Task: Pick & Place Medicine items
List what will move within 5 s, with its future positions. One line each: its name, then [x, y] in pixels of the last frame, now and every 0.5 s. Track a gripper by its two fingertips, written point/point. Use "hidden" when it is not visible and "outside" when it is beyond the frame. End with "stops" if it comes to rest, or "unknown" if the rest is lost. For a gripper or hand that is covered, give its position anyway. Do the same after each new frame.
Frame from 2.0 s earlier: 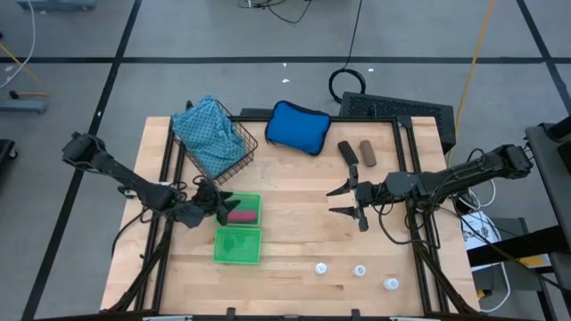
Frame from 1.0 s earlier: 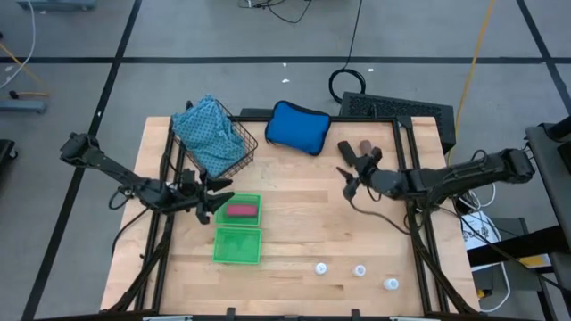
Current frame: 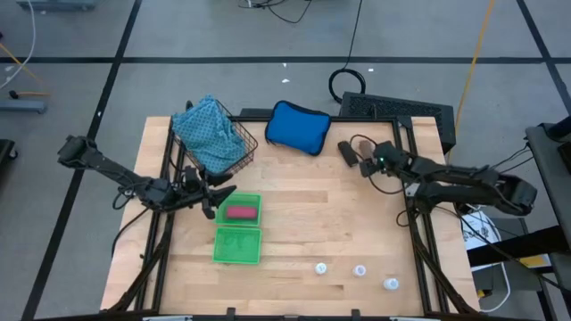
brown bandage roll: [368, 152] [366, 152] [365, 151] [354, 155] [337, 162] [327, 177] [319, 194] [312, 208] [305, 215] stops
robot's left gripper: [234, 176]/[237, 186] [235, 173]/[237, 183] [235, 173]/[237, 183] [235, 174]/[237, 183] [234, 172]/[237, 181] [234, 172]/[237, 180] [250, 185]/[252, 195] [282, 194]/[285, 207] [301, 210]/[303, 223] stops
robot's right gripper: [365, 160]/[378, 156] [362, 161]/[372, 156] [363, 161]/[370, 158] [360, 152]/[362, 150] [341, 164]/[342, 162] [333, 184]/[333, 181] [330, 197]/[330, 195] [320, 213]/[320, 210] [313, 216]/[312, 214] stops

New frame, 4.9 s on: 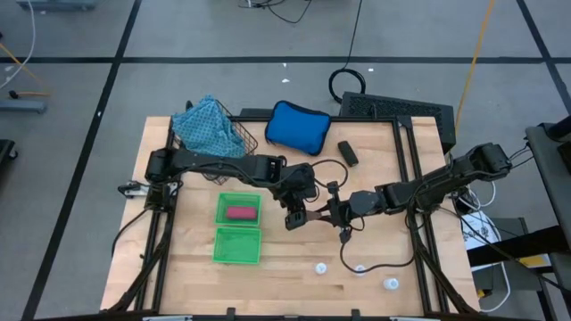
brown bandage roll: [304, 217] [303, 214] [290, 202] [249, 202] [240, 203] stops
robot's left gripper: [304, 208]/[306, 221] [302, 214]/[303, 219] [292, 200]/[292, 202] [249, 201]/[249, 204] [242, 205]/[242, 208] [241, 202]/[242, 207] [240, 197]/[241, 208] [243, 196]/[244, 207] [257, 191]/[255, 206] [244, 176]/[244, 190] [237, 163]/[239, 176]
robot's right gripper: [313, 216]/[312, 213] [312, 215]/[312, 212] [325, 210]/[324, 197] [330, 206]/[330, 193] [330, 206]/[330, 193] [330, 206]/[330, 193] [330, 206]/[330, 193] [330, 206]/[330, 193] [331, 206]/[331, 194] [331, 190]/[334, 178] [335, 170]/[341, 161]

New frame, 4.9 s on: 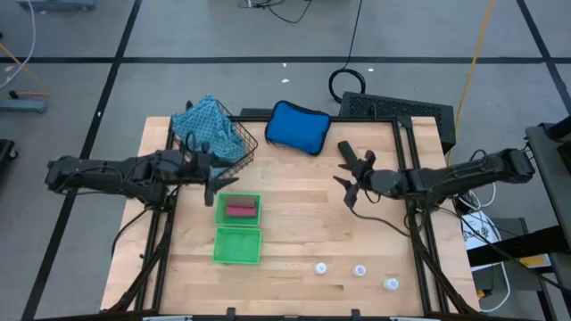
black bandage roll: [348, 153] [348, 153] [348, 153] [348, 153] [348, 153] [348, 153] [348, 153] [348, 153] [348, 153] [346, 155] [339, 162]
robot's right gripper: [334, 175]/[339, 165] [342, 163]/[348, 154] [352, 169]/[356, 159] [352, 184]/[354, 174] [348, 194]/[350, 184] [356, 169]/[361, 159] [354, 155]/[362, 146] [340, 139]/[354, 128] [343, 150]/[354, 141] [335, 158]/[344, 149] [326, 171]/[331, 160]

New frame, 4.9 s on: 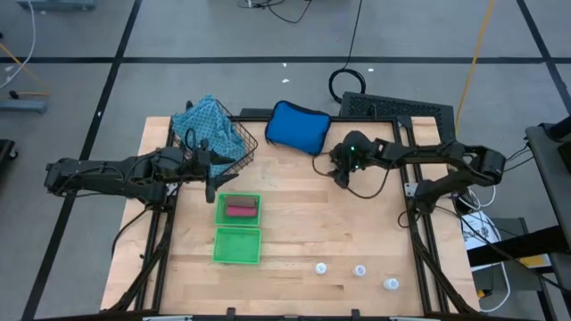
black bandage roll: [340, 161] [337, 163] [335, 164] [334, 165] [332, 165] [324, 171] [321, 179] [319, 188] stops
robot's left gripper: [237, 161]/[239, 173] [237, 161]/[239, 173] [237, 161]/[239, 173] [237, 161]/[239, 173] [237, 161]/[239, 173] [237, 160]/[239, 173] [239, 151]/[240, 161] [285, 174]/[286, 185] [311, 188]/[312, 198] [310, 180]/[313, 190] [309, 174]/[312, 185]
robot's right gripper: [326, 172]/[330, 161] [328, 165]/[334, 154] [334, 171]/[341, 161] [336, 174]/[342, 164] [336, 171]/[339, 165] [328, 178]/[329, 174] [327, 195]/[327, 191] [326, 195]/[326, 191] [327, 194]/[327, 190] stops

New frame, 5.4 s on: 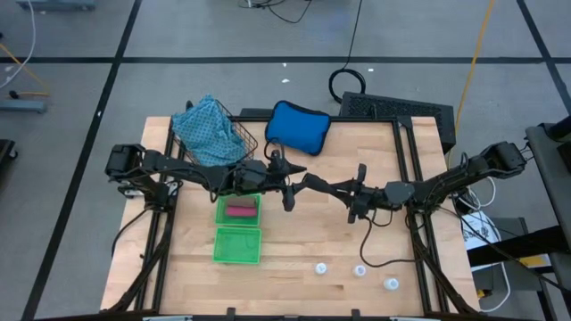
black bandage roll: [319, 185] [319, 188] [320, 189] [319, 176] [312, 173] [309, 175] [309, 180] [309, 182] [309, 185] [307, 188] [305, 189]
robot's left gripper: [307, 168]/[312, 179] [310, 184]/[312, 194] [311, 187]/[311, 190] [309, 165]/[309, 167] [298, 171]/[299, 173] [299, 179]/[299, 181] [299, 182]/[299, 184] [299, 182]/[299, 184] [294, 183]/[295, 195] [292, 179]/[293, 194] [307, 185]/[307, 199]
robot's right gripper: [328, 191]/[328, 188] [328, 191]/[328, 188] [327, 194]/[328, 190] [331, 186]/[334, 177] [334, 180]/[339, 164] [320, 189]/[322, 170] [314, 187]/[316, 171] [315, 185]/[316, 175] [315, 185]/[315, 182] [312, 188]/[312, 185] [312, 190]/[313, 187]

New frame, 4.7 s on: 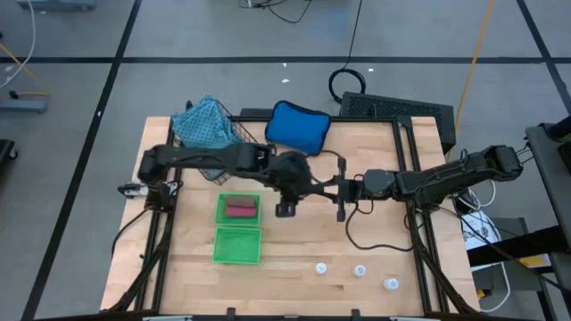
black bandage roll: [305, 189] [305, 190] [297, 191] [271, 198] [240, 213] [239, 216] stops
robot's left gripper: [302, 184]/[302, 198] [307, 185]/[307, 199] [307, 189]/[306, 192] [268, 195]/[268, 198] [240, 211]/[240, 214] [241, 217]/[241, 221] [242, 210]/[242, 219] [240, 206]/[239, 217] [237, 179]/[236, 191] [218, 160]/[219, 172] [220, 160]/[222, 173]
robot's right gripper: [312, 189]/[312, 186] [312, 191]/[312, 188] [312, 193]/[312, 189] [330, 192]/[330, 178] [329, 192]/[330, 179] [329, 192]/[330, 179] [329, 192]/[330, 179] [329, 192]/[330, 179] [364, 235]/[354, 224] [382, 281]/[374, 267] [396, 288]/[393, 275]

